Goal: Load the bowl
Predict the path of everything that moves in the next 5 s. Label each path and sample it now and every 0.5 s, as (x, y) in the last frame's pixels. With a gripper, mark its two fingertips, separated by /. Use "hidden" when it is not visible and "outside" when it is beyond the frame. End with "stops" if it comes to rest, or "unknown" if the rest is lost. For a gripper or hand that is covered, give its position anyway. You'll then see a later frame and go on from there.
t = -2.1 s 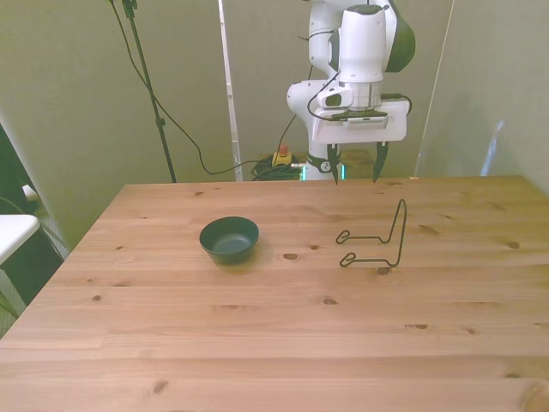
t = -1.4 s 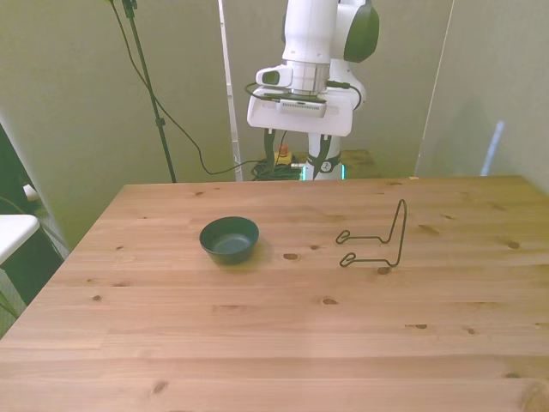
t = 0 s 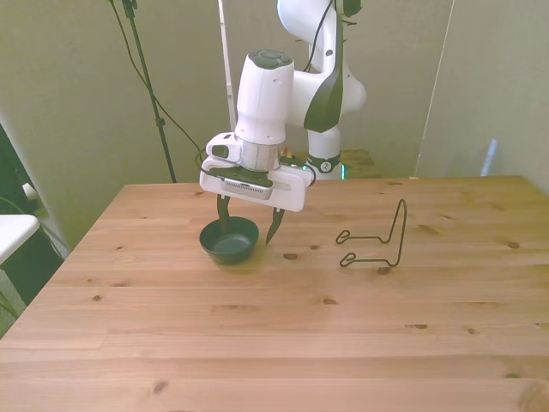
dark green bowl: (229, 240) (229, 240) (229, 240) (228, 240) (226, 240) (225, 240) (240, 237) (307, 196) (354, 174) (374, 187) (381, 193)
gripper: (229, 230)/(266, 239) (235, 234)/(271, 243) (234, 237)/(270, 247) (232, 237)/(268, 247) (240, 240)/(259, 245) (248, 243)/(253, 245) (260, 244)/(260, 244) (337, 180)/(337, 180) (384, 149)/(384, 149) (396, 159)/(396, 159) (400, 171)/(400, 171)

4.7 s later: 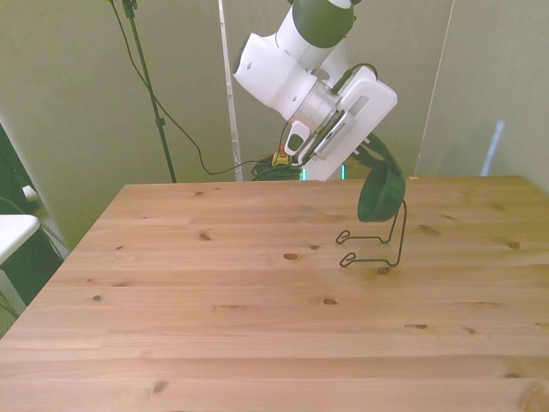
dark green bowl: (381, 193) (381, 192) (379, 201) (376, 210) (374, 217) (373, 224) (372, 227) stops
gripper: (397, 170)/(397, 170) (399, 172)/(399, 172) (393, 186)/(393, 186) (391, 193)/(391, 193) (390, 198)/(390, 198) (389, 204)/(389, 204) (389, 210)/(389, 210) (388, 212)/(388, 212) (389, 214)/(389, 214) (387, 215)/(388, 214) (377, 218)/(393, 209)

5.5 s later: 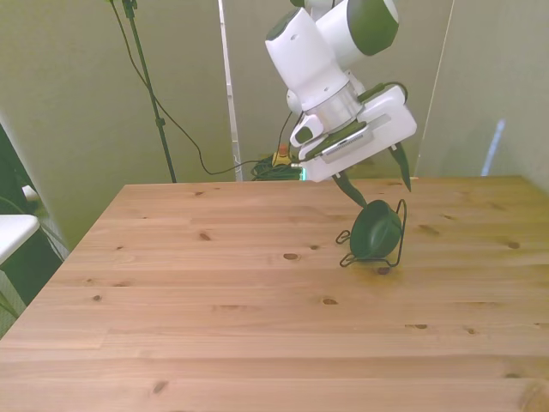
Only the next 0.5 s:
gripper: (370, 203)/(406, 188) (349, 158)/(395, 154)

